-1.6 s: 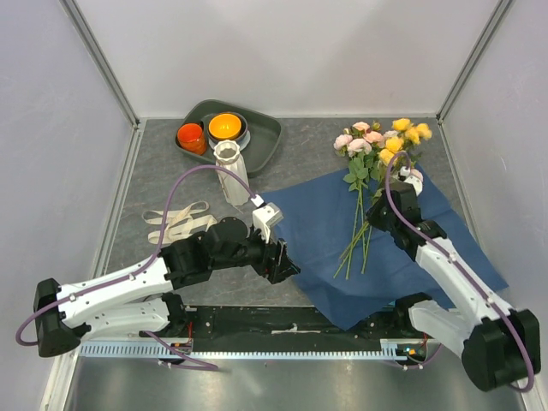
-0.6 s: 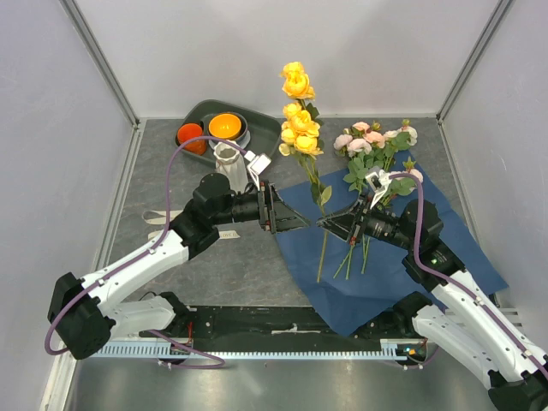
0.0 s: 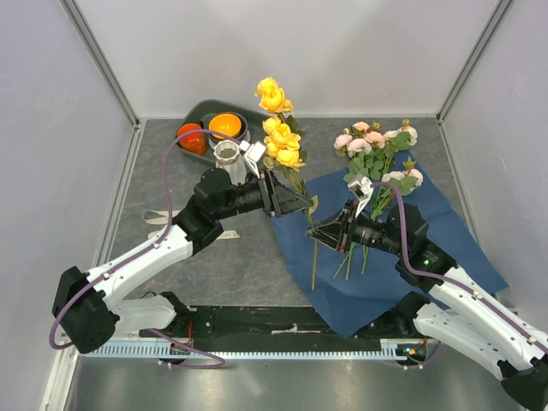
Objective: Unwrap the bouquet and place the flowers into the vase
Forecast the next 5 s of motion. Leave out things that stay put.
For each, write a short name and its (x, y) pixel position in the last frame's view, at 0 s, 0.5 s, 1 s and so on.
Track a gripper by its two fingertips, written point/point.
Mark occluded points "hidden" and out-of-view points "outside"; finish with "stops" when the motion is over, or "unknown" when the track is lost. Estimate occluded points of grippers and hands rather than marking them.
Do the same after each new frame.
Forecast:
yellow rose stem: (289, 163) (257, 124) (225, 86) (183, 71) (160, 66) (160, 67) (175, 84) (185, 110) (201, 122) (229, 120) (265, 116)
robot's left gripper: (307, 199)/(312, 201) (305, 194)/(305, 194) (272, 145)/(272, 145) (206, 98)/(206, 98) (195, 104)/(195, 104) (194, 94)/(194, 94) (207, 122)/(207, 122) (199, 132)/(221, 127) (187, 132)/(215, 125) (231, 130)/(251, 147) (197, 120)/(220, 125)
robot's right gripper: (306, 231)/(307, 231) (304, 234)/(309, 228) (332, 221)/(354, 215) (340, 221)/(362, 217) (340, 223)/(363, 219) (337, 225)/(359, 222) (337, 226)/(359, 223) (334, 228)/(357, 226) (330, 228)/(353, 228) (352, 218)/(375, 224) (328, 216)/(350, 219)

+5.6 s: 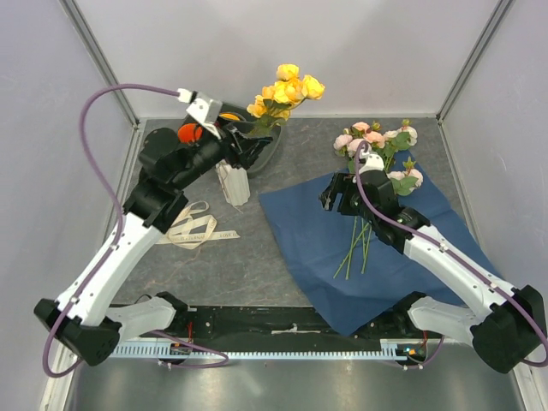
yellow rose stem: (268, 116) (268, 116) (268, 116) (247, 120) (228, 123) (247, 119) stops
peach rose stem: (365, 178) (365, 178) (365, 178) (365, 178) (365, 178) (365, 178) (365, 178) (365, 178) (363, 178) (370, 175) (373, 162)
pale pink rose stem: (355, 183) (355, 183) (355, 183) (355, 183) (355, 183) (355, 183) (355, 183) (355, 183) (354, 182) (363, 170) (368, 156)
pink and white rose stem: (387, 204) (387, 204) (387, 204) (387, 204) (387, 204) (387, 204) (387, 204) (387, 204) (387, 204) (394, 205) (399, 208)
robot's left gripper: (255, 124)/(271, 135) (290, 153)/(298, 163) (247, 135)/(264, 146) (199, 119)/(220, 122) (203, 121)/(224, 124) (228, 122)/(243, 136) (305, 167)/(309, 180) (311, 176)/(316, 192) stops
robot's right gripper: (321, 196)/(344, 198) (354, 209)/(368, 213) (320, 160)/(337, 165) (273, 116)/(286, 122) (248, 115)/(262, 121) (317, 162)/(334, 166) (348, 210)/(362, 213) (350, 225)/(361, 227) (352, 226)/(352, 226) (370, 202)/(370, 202) (372, 202)/(372, 202)

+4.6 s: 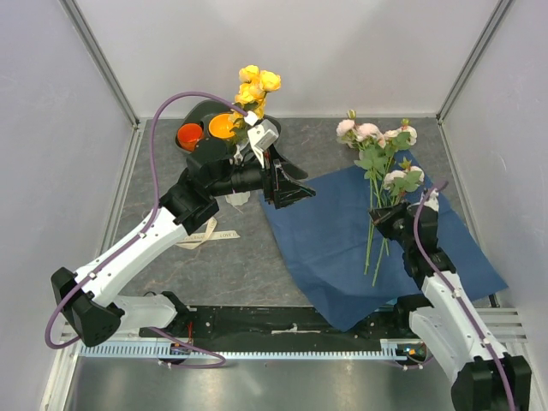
peach rose stem: (372, 174) (373, 157) (376, 163) (386, 177) (426, 151) (450, 144) (363, 142) (354, 131) (360, 122) (375, 105) (311, 65)
pale pink rose stem: (366, 166) (369, 152) (361, 158) (351, 171) (357, 164) (360, 182) stops
robot's left gripper: (308, 175)/(315, 190) (308, 176)/(316, 191) (309, 176)/(317, 191) (311, 179)/(319, 193) (312, 180)/(320, 194) (315, 180)/(323, 196) (327, 182)/(335, 192) (359, 172)/(371, 169) (377, 149)/(382, 147) (384, 140)/(384, 140) (365, 129)/(365, 129)
robot's right gripper: (369, 211)/(369, 211) (374, 196)/(374, 196) (378, 206)/(378, 206) (384, 224)/(384, 224) (422, 194)/(422, 194) (435, 181)/(435, 181) (389, 184)/(389, 184) (390, 190)/(390, 190) (393, 197)/(393, 197) (392, 199)/(393, 198) (391, 198)/(418, 203)

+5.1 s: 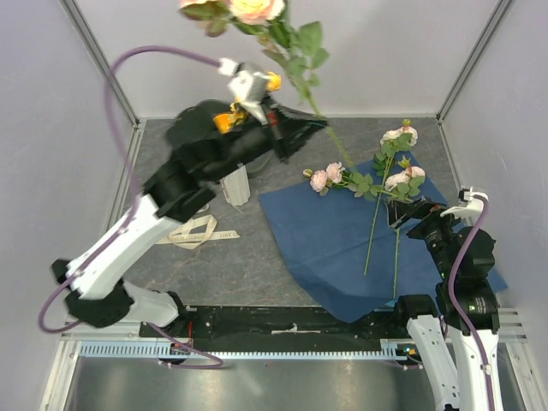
yellow rose stem: (250, 118) (243, 120) (240, 121) (251, 123) (250, 122) (250, 121) (251, 120) (251, 119) (250, 120) (247, 117) (242, 110)
peach rose stem: (283, 51) (221, 49) (167, 44) (144, 30) (109, 27) (118, 34) (160, 50) (189, 66) (192, 83) (188, 94) (174, 93)
robot's left gripper: (324, 119)/(324, 119) (207, 85)/(207, 85) (209, 89)/(209, 89) (207, 81)/(207, 81) (169, 71)/(169, 71) (182, 79)/(182, 79) (208, 104)/(208, 104) (214, 117)/(214, 117) (218, 134)/(218, 134) (211, 145)/(231, 145) (199, 142)/(228, 141)
robot's right gripper: (389, 197)/(416, 203) (386, 198)/(412, 205) (383, 201)/(410, 208) (382, 202)/(408, 210) (382, 202)/(408, 210) (382, 203)/(408, 210) (382, 203)/(408, 210) (381, 204)/(407, 211) (381, 205)/(406, 212) (379, 205)/(404, 212) (367, 206)/(392, 214)

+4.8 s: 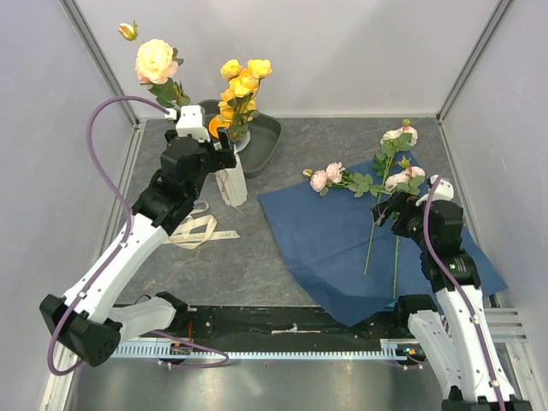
pale pink rose stem: (358, 183) (358, 183) (358, 183) (359, 183) (360, 182) (360, 182) (360, 180) (362, 169) (378, 135) (365, 117) (317, 139)
robot's left gripper: (199, 144)/(230, 142) (247, 147)/(268, 157) (273, 160)/(286, 175) (274, 162)/(286, 176) (276, 163)/(287, 177) (277, 164)/(288, 178) (277, 165)/(288, 178) (279, 167)/(290, 179) (281, 167)/(291, 179) (296, 178)/(301, 189) (308, 199)/(311, 206)
robot's right gripper: (372, 207)/(397, 215) (353, 200)/(380, 201) (365, 193)/(381, 184) (366, 191)/(378, 182) (365, 192)/(376, 184) (375, 186)/(388, 177) (372, 194)/(383, 184) (378, 182)/(379, 181) (394, 154)/(395, 154) (356, 142)/(356, 142) (304, 173)/(304, 173)

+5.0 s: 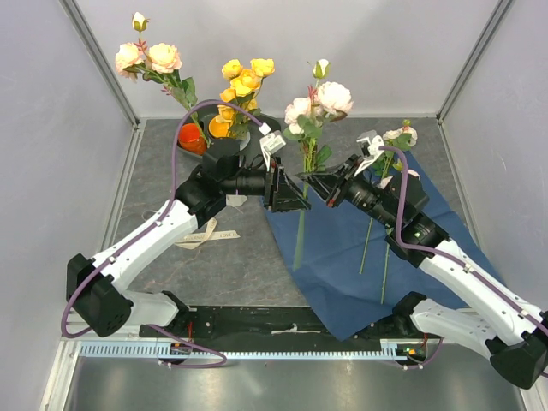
pale pink rose stem: (313, 141) (310, 147) (301, 146) (261, 117) (221, 88) (207, 69) (211, 73) (215, 76) (219, 82) (220, 92) (221, 98)
robot's left gripper: (307, 199)/(311, 205) (305, 198)/(308, 202) (304, 196)/(307, 200) (300, 194)/(300, 194) (238, 131)/(238, 131) (211, 106)/(211, 106) (209, 106)/(209, 106) (212, 112)/(212, 112) (213, 120)/(213, 120) (214, 129)/(214, 129) (216, 136)/(216, 136)
robot's right gripper: (302, 175)/(303, 174) (295, 183)/(295, 182) (300, 185)/(300, 185) (293, 185)/(319, 169) (367, 176)/(398, 174) (382, 181)/(413, 182) (375, 182)/(406, 183) (371, 184)/(403, 185) (367, 185)/(399, 187) stops

